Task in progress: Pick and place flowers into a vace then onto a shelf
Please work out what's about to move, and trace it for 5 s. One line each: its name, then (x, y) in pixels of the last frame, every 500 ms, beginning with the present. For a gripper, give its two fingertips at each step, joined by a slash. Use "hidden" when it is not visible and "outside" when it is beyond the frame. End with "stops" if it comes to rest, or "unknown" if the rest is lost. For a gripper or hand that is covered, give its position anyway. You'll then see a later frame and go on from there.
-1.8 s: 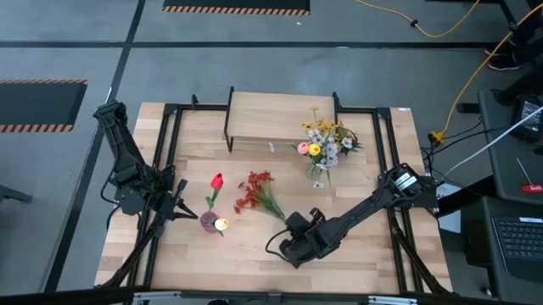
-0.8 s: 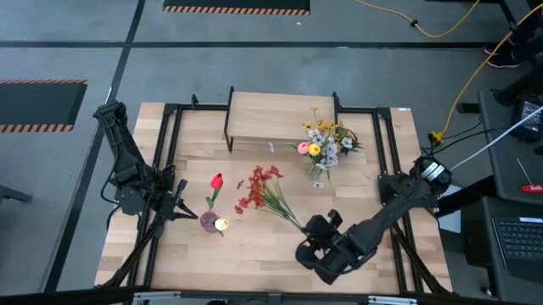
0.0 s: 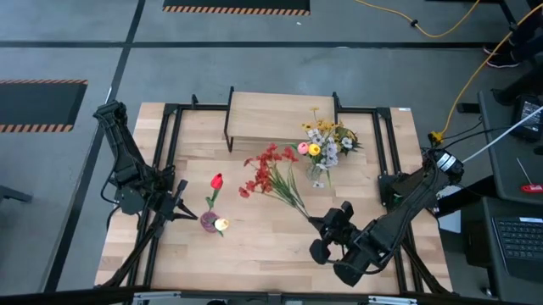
red flower bunch: (273, 178) (240, 193) (217, 189) (193, 185) (189, 193) (193, 198) (193, 201) (193, 203) (193, 204) (192, 207) (191, 203)
robot's left gripper: (198, 218)/(198, 219) (188, 226)/(188, 226) (191, 210)/(189, 216) (209, 187)/(208, 199) (231, 184)/(230, 198) (246, 183)/(245, 197) (242, 189)/(240, 203) (239, 194)/(237, 206) (243, 186)/(241, 198) (244, 191)/(241, 203) (245, 195)/(242, 203)
robot's right gripper: (310, 220)/(310, 220) (290, 221)/(290, 221) (259, 201)/(259, 201) (245, 187)/(245, 187) (242, 190)/(242, 190) stops

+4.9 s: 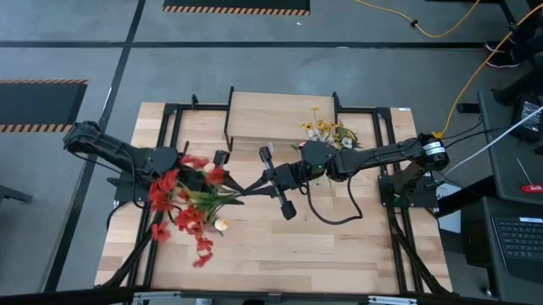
red flower bunch: (191, 203) (191, 201) (180, 194) (166, 190) (160, 203) (166, 200) (171, 198) (175, 195) (176, 199) (177, 203) (178, 206)
cream tulip: (220, 225) (220, 225) (220, 225) (220, 225) (220, 225) (220, 225) (218, 225) (217, 225) (213, 227) (209, 229) (206, 231)
robot's left gripper: (247, 195)/(244, 204) (243, 200)/(242, 203) (238, 196)/(238, 196) (216, 194)/(215, 194) (200, 204)/(200, 204) (196, 209)/(196, 209) (197, 210)/(197, 210) (200, 210)/(200, 210) (202, 208)/(202, 209) (202, 207)/(202, 214) (201, 210)/(200, 224)
robot's right gripper: (244, 192)/(244, 192) (244, 193)/(244, 193) (247, 202)/(244, 194) (249, 188)/(248, 186) (257, 203)/(257, 203) (266, 210)/(266, 210) stops

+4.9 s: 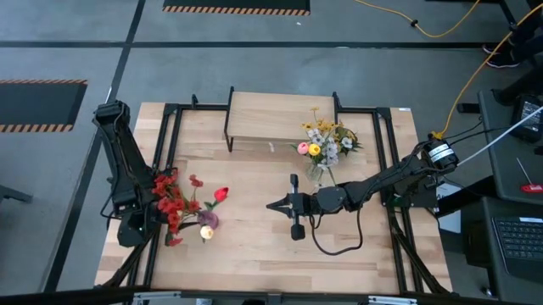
robot's left gripper: (202, 209)/(201, 222) (200, 210)/(199, 223) (195, 209)/(191, 221) (190, 201)/(187, 213) (195, 185)/(195, 197) (198, 178)/(199, 185) (198, 180)/(198, 180) stops
robot's right gripper: (267, 207)/(267, 207) (267, 207)/(267, 207) (268, 207)/(268, 207) (268, 207)/(268, 207) (269, 207)/(269, 207) (272, 212)/(272, 212) (296, 206)/(296, 206) (310, 201)/(310, 201) (323, 200)/(324, 199) (319, 198)/(326, 190) (316, 182)/(327, 173)

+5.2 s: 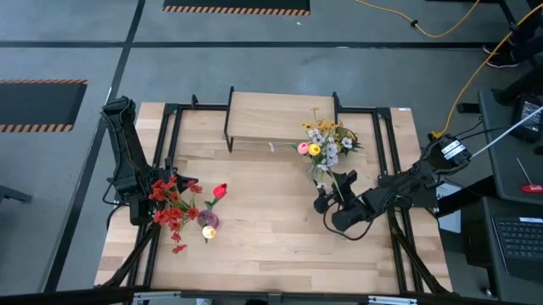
glass vase with mixed bouquet: (322, 151) (322, 151) (322, 151) (320, 152) (321, 152) (326, 153) (325, 143) (319, 115) (321, 94) (326, 87) (327, 88)
robot's right gripper: (314, 180)/(326, 171) (309, 173)/(320, 164) (308, 165)/(318, 158) (310, 163)/(315, 160) (309, 166)/(313, 163) (313, 166)/(317, 161) (306, 152)/(311, 147) (302, 134)/(307, 129) (307, 113)/(313, 109) (314, 106)/(319, 103) (317, 105)/(322, 102)

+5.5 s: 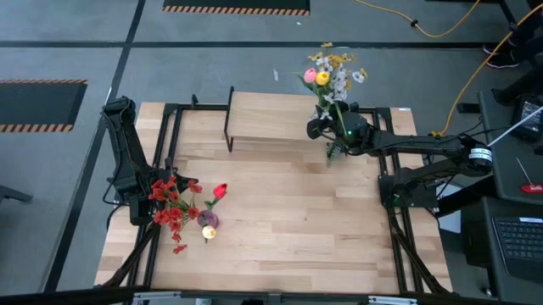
robot's left gripper: (198, 181)/(198, 181) (198, 181)/(198, 181) (198, 181)/(198, 181) (198, 181)/(198, 181) (198, 181)/(199, 181) (196, 191)/(196, 191) (193, 199)/(193, 201) (194, 201)/(192, 212) (197, 207)/(193, 221) (203, 207)/(201, 220) (209, 210)/(206, 224)
robot's right gripper: (317, 105)/(323, 103) (314, 107)/(325, 102) (312, 110)/(324, 104) (315, 114)/(327, 108) (323, 124)/(335, 117) (322, 143)/(326, 139) (310, 169)/(310, 169) (293, 186)/(293, 186) (286, 195)/(286, 195) stops

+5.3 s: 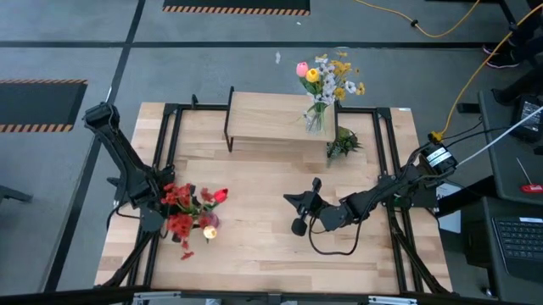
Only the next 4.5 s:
red flower bunch: (186, 214) (185, 217) (183, 215) (188, 193) (207, 157) (232, 116) (241, 93) (247, 78) (251, 75) (253, 75)
purple vase: (209, 221) (209, 222) (212, 217) (221, 198) (233, 168) (249, 134) (251, 120) (253, 112) stops
red tulip: (216, 202) (215, 203) (214, 196) (219, 168) (232, 129) (249, 89) (253, 69) (256, 57) stops
cream tulip: (209, 231) (210, 233) (210, 228) (216, 203) (236, 162) (256, 119) (266, 95) (272, 78) (274, 73) (276, 75)
robot's left gripper: (211, 212)/(208, 226) (211, 217)/(209, 224) (211, 212)/(209, 220) (219, 190)/(219, 198) (230, 157)/(231, 164) (248, 122)/(250, 129) (257, 101)/(260, 107) (251, 93)/(254, 98) (253, 94)/(256, 99) (254, 94)/(258, 101)

